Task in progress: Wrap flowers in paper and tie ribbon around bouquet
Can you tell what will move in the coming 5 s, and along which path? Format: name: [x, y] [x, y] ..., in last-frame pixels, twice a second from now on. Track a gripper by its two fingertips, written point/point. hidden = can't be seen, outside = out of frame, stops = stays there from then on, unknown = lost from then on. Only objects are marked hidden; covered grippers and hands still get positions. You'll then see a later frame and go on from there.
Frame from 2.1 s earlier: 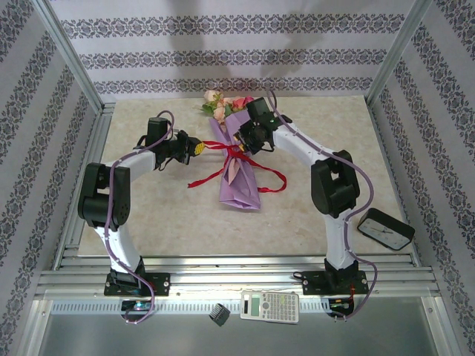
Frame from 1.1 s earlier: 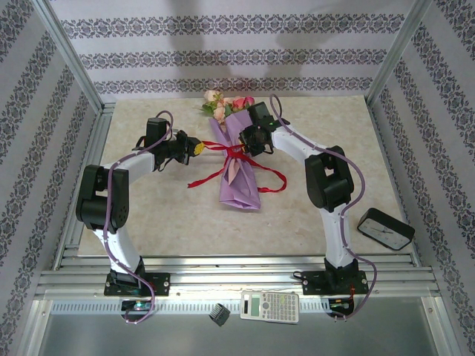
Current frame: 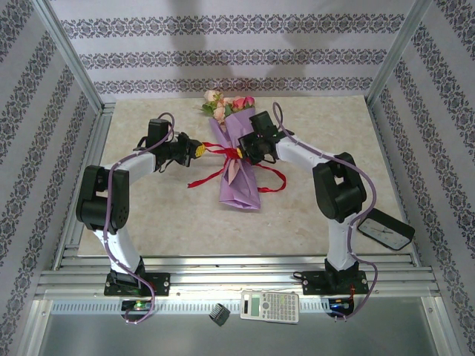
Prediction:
robot's left gripper: [204, 148]/[204, 148] [199, 163]/[202, 150] [228, 157]/[234, 144] [230, 163]/[236, 150] [229, 160]/[234, 150] [229, 157]/[232, 152] [230, 155]/[230, 155] [230, 155]/[230, 155] [231, 152]/[231, 152] stops
robot's right gripper: [240, 152]/[240, 152] [242, 157]/[242, 157] [241, 158]/[241, 158] [242, 158]/[242, 159] [241, 157]/[241, 158] [240, 157]/[240, 157] [240, 157]/[240, 157] [238, 161]/[238, 161] [237, 161]/[237, 162] [240, 155]/[241, 162] [243, 137]/[244, 144]

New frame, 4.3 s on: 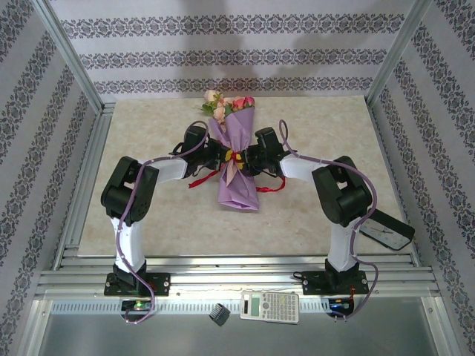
robot's left gripper: [230, 152]/[230, 152] [231, 151]/[231, 151] [231, 151]/[231, 151] [231, 151]/[231, 151] [231, 151]/[231, 151] [231, 151]/[231, 151] [230, 155]/[231, 149] [224, 157]/[227, 146] [219, 150]/[222, 137] [220, 153]/[225, 141] [221, 151]/[223, 146]
robot's right gripper: [238, 158]/[239, 163] [244, 145]/[244, 154] [240, 141]/[241, 149] [240, 147]/[241, 156] [238, 151]/[239, 159] [239, 154]/[239, 154] [240, 151]/[240, 151] stops

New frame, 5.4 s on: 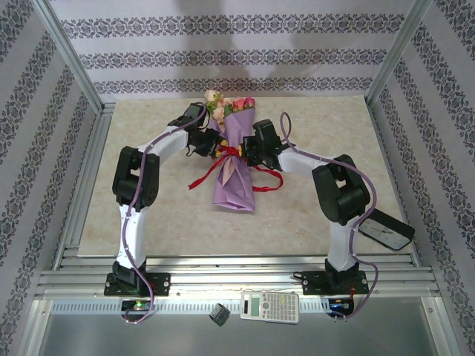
robot's left gripper: [220, 152]/[223, 145] [220, 151]/[220, 151] [217, 153]/[217, 153] [215, 156]/[215, 156] [213, 161]/[213, 161] [211, 161]/[211, 161] [209, 161]/[210, 161] [206, 160]/[206, 160] [204, 160]/[204, 160] [201, 162]/[203, 156] [181, 152]/[193, 130]
robot's right gripper: [240, 149]/[240, 150] [241, 150]/[241, 151] [249, 148]/[249, 148] [260, 150]/[260, 150] [271, 154]/[271, 154] [281, 154]/[281, 154] [284, 154]/[284, 154] [287, 154]/[287, 154] [290, 154]/[290, 155] [291, 147]/[289, 155] [312, 119]/[318, 144]

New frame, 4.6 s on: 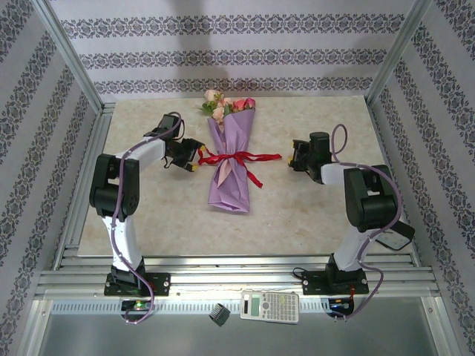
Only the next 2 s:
robot's left gripper: [197, 165]/[203, 151] [171, 151]/[184, 129] [126, 188]/[152, 180] [130, 175]/[155, 170] [135, 165]/[160, 163]
robot's right gripper: [293, 145]/[290, 156] [319, 121]/[331, 145] [309, 179]/[336, 183] [309, 166]/[334, 167] [310, 163]/[335, 165]

